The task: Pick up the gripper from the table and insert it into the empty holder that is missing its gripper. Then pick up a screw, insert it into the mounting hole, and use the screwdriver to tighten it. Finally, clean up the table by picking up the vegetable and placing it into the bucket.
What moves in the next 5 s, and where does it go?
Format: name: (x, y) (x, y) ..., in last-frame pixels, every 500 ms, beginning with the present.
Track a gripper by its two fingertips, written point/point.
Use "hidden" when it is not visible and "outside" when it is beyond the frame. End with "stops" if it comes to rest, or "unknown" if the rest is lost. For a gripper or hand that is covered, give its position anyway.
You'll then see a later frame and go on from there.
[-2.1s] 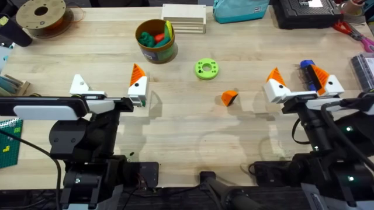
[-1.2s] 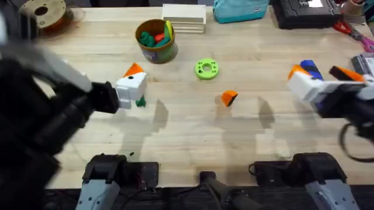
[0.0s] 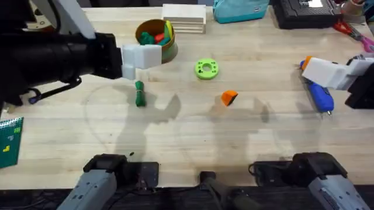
orange gripper finger piece: (229, 97) (229, 97) (229, 97) (229, 97) (229, 97) (229, 97) (229, 98) (229, 98) (226, 93) (213, 70) (180, 85)
left gripper: (158, 53)/(160, 60) (156, 61)/(173, 75) (154, 69)/(186, 90) (152, 76)/(199, 106) (152, 76)/(199, 106) (152, 76)/(199, 105) (152, 76)/(199, 105) (152, 76)/(199, 105) (152, 76)/(199, 105) (152, 76)/(199, 105) (159, 80)/(204, 113)
right gripper: (305, 59)/(310, 59) (305, 59)/(310, 59) (305, 59)/(310, 59) (305, 59)/(310, 59) (303, 60)/(308, 60) (262, 82)/(271, 87) (233, 98)/(242, 103) (228, 99)/(236, 101) (222, 95)/(228, 95) (209, 69)/(212, 72) (181, 80)/(185, 86)

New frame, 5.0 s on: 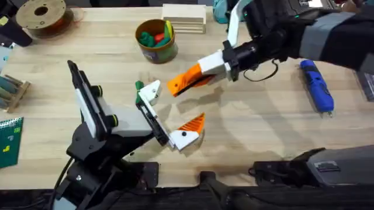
orange gripper finger piece: (180, 85) (172, 88) (166, 88) (161, 88) (160, 89) (158, 89) (159, 90) (165, 93) (172, 97) stops
left gripper: (159, 80)/(204, 113) (159, 81)/(204, 112) (154, 80)/(201, 107) (152, 79)/(198, 104) (151, 79)/(198, 103) (151, 80)/(197, 102) (153, 80)/(199, 105) (169, 86)/(203, 113) (189, 93)/(207, 123) stops
right gripper: (181, 80)/(185, 86) (175, 82)/(180, 88) (167, 82)/(173, 88) (162, 82)/(167, 89) (158, 83)/(163, 90) (154, 85)/(160, 91) (153, 86)/(160, 94) (154, 84)/(162, 91) (160, 74)/(169, 80) (183, 55)/(197, 60) (193, 73)/(203, 71)

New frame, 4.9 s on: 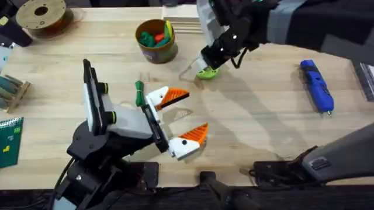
small black screw: (200, 71) hidden hidden hidden hidden hidden hidden hidden (161, 94) stops
right gripper: (193, 71)/(203, 71) (194, 78)/(203, 74) (196, 78)/(202, 74) (198, 73)/(202, 72) (198, 73)/(202, 72) (202, 56)/(205, 56) (188, 68)/(191, 69) (174, 81)/(177, 81) (160, 93)/(163, 94) stops

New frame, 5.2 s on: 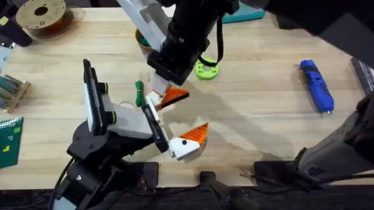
orange gripper finger piece: (172, 97) (172, 97) (173, 97) (173, 97) (176, 102) (180, 108) (180, 108) (177, 103) (174, 101) stops
small black screw: (161, 96) (161, 96) (162, 96) (162, 96) (164, 102) (168, 108) (167, 109) (164, 105) (162, 103) stops
left gripper: (189, 93)/(208, 123) (189, 93)/(207, 122) (189, 93)/(208, 123) (190, 94)/(209, 124) (193, 99)/(205, 118) (196, 104)/(200, 111) (195, 104)/(197, 105) (192, 98)/(193, 100) (189, 95)/(191, 97) stops
right gripper: (160, 95)/(163, 95) (160, 95)/(163, 95) (155, 99)/(160, 91) (151, 103)/(156, 88) (184, 114)/(192, 94) (227, 128)/(238, 103) (255, 117)/(273, 98) (275, 90)/(299, 84) (292, 73)/(319, 74) (300, 75)/(323, 73) (298, 79)/(319, 75)

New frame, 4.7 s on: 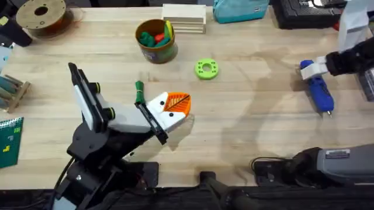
blue electric screwdriver: (317, 86) (316, 87) (317, 87) (314, 87) (317, 87) (317, 87) (317, 87) (321, 84) (343, 72) (365, 59) (348, 41)
right gripper: (300, 79)/(321, 75) (296, 80)/(317, 75) (299, 76)/(316, 73) (297, 72)/(315, 71) (295, 78)/(316, 73) (296, 79)/(316, 74) (293, 81)/(315, 74) (306, 73)/(320, 69) (336, 47)/(347, 47) (366, 21)/(373, 26) outside

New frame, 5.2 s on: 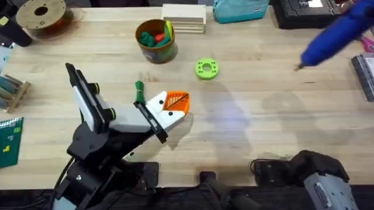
blue electric screwdriver: (341, 33) (265, 31) (217, 35) (176, 41) (151, 46) (150, 48) (149, 50) (146, 46) (138, 42) (145, 51) (146, 57)
right gripper: outside (260, 0)/(269, 0) (219, 12)/(227, 4) (167, 28)/(174, 8) (135, 38)/(141, 12) (134, 41)/(140, 14) (132, 44)/(138, 17) (127, 41)/(133, 13) (115, 31)/(119, 2) (92, 6)/(107, 0) (89, 0)/(107, 0)

